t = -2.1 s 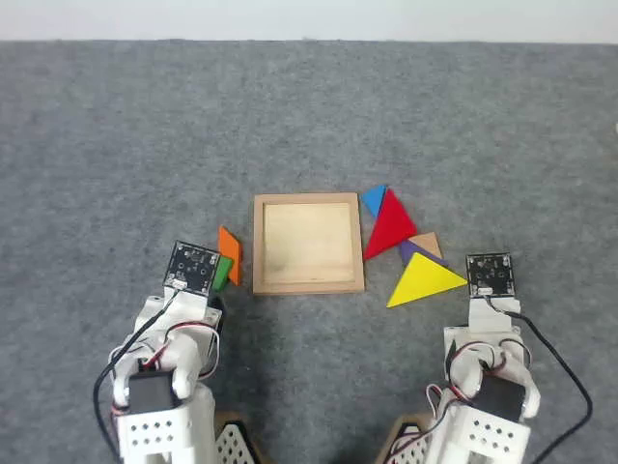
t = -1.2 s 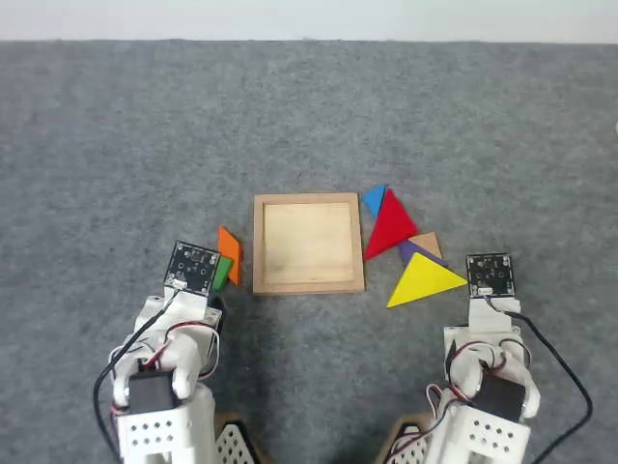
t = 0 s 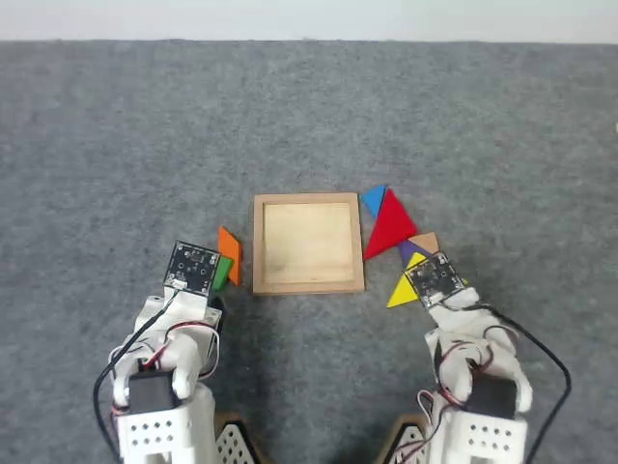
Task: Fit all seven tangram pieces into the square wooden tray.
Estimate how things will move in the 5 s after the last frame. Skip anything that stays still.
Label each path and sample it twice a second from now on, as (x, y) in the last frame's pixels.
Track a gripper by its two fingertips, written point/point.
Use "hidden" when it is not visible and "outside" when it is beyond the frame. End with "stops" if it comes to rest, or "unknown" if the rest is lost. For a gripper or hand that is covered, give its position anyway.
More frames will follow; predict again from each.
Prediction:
large yellow triangle: (424, 280) (424, 280) (424, 280) (429, 281) (439, 284) (452, 283) (470, 259) (490, 222) (490, 221) (490, 218) (486, 209)
right gripper: (440, 321)/(449, 317) (429, 263)/(438, 263) (411, 242)/(420, 246) (416, 252)/(425, 256) (425, 267)/(434, 270) (432, 280)/(442, 283) (451, 266)/(461, 269) (483, 230)/(492, 233) (488, 207)/(496, 213) (486, 194)/(494, 200) (480, 191)/(489, 197)

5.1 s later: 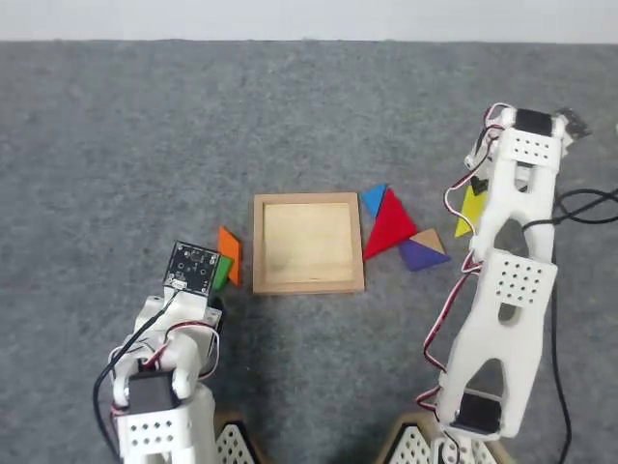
large yellow triangle: (485, 207) (489, 211) (494, 212) (500, 214) stops
large red triangle: (390, 226) (390, 226) (390, 226) (390, 226) (390, 226) (390, 226) (390, 226) (390, 226) (390, 227) (392, 246) (395, 261)
right gripper: (479, 190)/(488, 196) (488, 205)/(496, 210) (458, 205)/(467, 208) (429, 206)/(438, 206) (405, 204)/(414, 203) (400, 195)/(409, 193) (406, 212)/(415, 211) (399, 208)/(409, 207) (393, 206)/(403, 205) (391, 225)/(401, 224) (398, 236)/(408, 235)

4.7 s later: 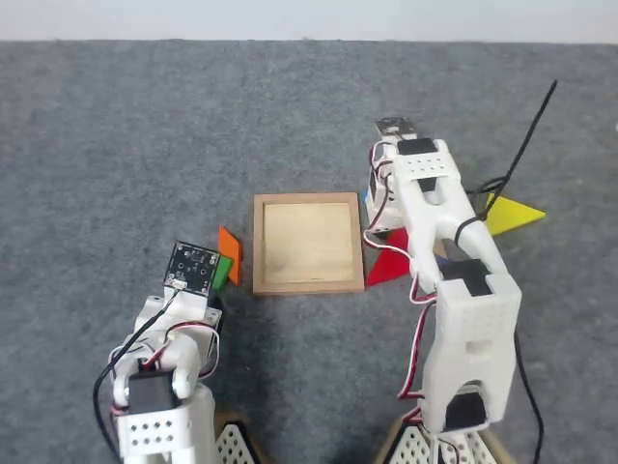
large red triangle: (394, 258) (396, 264) (397, 265) (383, 272) hidden hidden hidden (372, 284) stops
right gripper: (391, 237)/(401, 236) (403, 235)/(413, 234) (409, 251)/(418, 251) (389, 263)/(399, 261) (378, 273)/(387, 270) (369, 283)/(378, 279) (383, 284)/(392, 280) (430, 271)/(439, 270) (498, 220)/(508, 223) (494, 192)/(503, 197) (486, 181)/(495, 188)

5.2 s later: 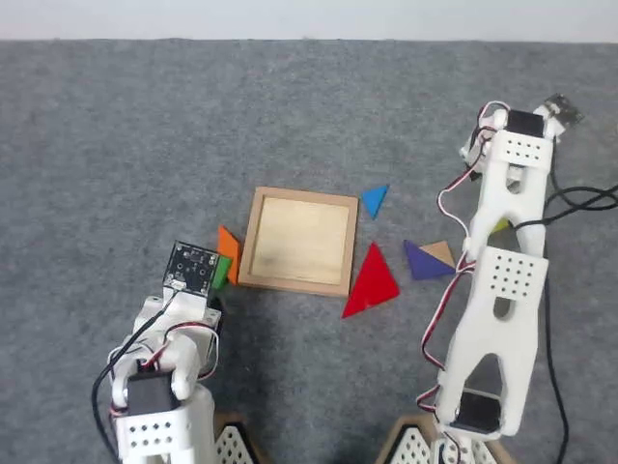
large yellow triangle: (501, 212) (496, 205) (476, 210) (456, 222) (443, 245) (442, 249) (446, 250) (450, 249) stops
purple triangle: (424, 264) (424, 264) (424, 264) (422, 266) (415, 275) stops
small tan triangle: (440, 252) (440, 252) (440, 252) (441, 257) (441, 276) stops
right gripper: (482, 182)/(491, 188) (486, 189)/(494, 195) (457, 194)/(470, 199) (434, 212)/(458, 215) (425, 243)/(461, 239) (441, 250)/(477, 234) (444, 254)/(478, 235) (445, 257)/(475, 238) (445, 260)/(473, 240) (441, 258)/(470, 242) (440, 256)/(467, 243)

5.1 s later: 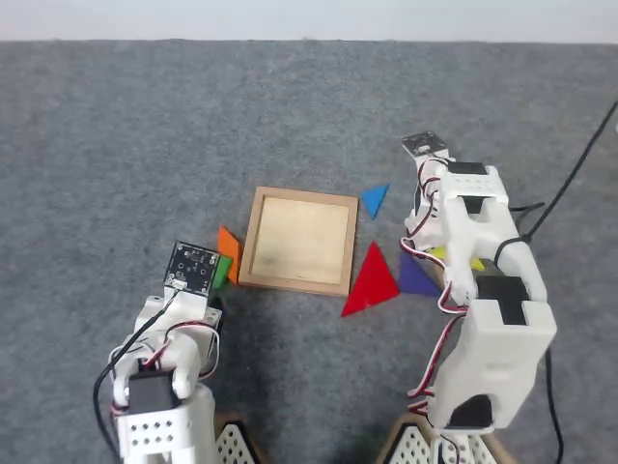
large yellow triangle: (453, 247) hidden hidden hidden hidden hidden hidden (306, 215) stops
right gripper: (439, 256)/(466, 243) (393, 247)/(415, 229) (348, 238)/(364, 215) (311, 231)/(322, 204) (309, 230)/(317, 203) (308, 230)/(312, 202) (331, 237)/(340, 214) (354, 243)/(369, 225) (360, 274)/(376, 257) (369, 293)/(385, 276) (400, 271)/(418, 257)

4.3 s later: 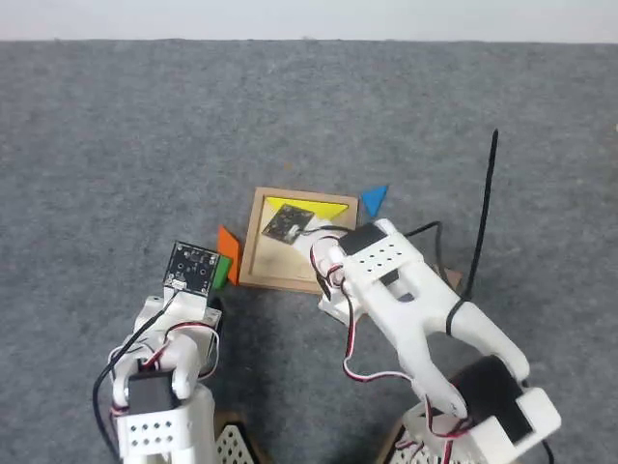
large red triangle: hidden hidden (376, 268) (376, 268) (376, 268) (376, 268) (376, 268) (387, 271) (398, 274) (407, 276) (407, 276)
right gripper: (356, 302)/(372, 283) (387, 280)/(405, 264) (418, 258)/(438, 246) (375, 251)/(402, 250) (363, 255)/(395, 259) (360, 253)/(392, 255) (356, 251)/(389, 251) (367, 254)/(399, 254) (378, 257)/(409, 256) (384, 268)/(415, 263) (408, 288)/(438, 281)

